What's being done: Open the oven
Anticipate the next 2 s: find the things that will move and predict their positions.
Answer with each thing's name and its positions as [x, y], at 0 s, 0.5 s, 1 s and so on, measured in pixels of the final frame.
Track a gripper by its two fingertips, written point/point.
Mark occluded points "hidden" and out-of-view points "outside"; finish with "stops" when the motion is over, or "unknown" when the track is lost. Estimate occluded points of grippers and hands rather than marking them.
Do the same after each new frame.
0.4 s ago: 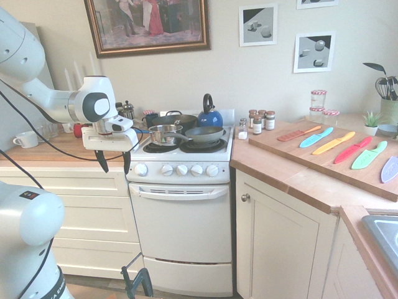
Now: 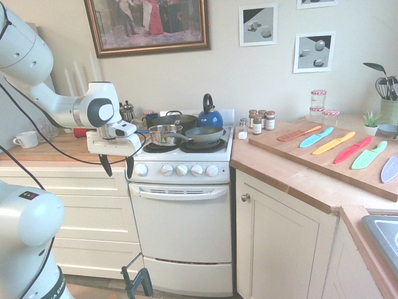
robot gripper: [111, 176]/[129, 178] [131, 176]/[149, 178] [146, 181]/[162, 183] [156, 188]/[173, 189] [166, 194]/[185, 194]

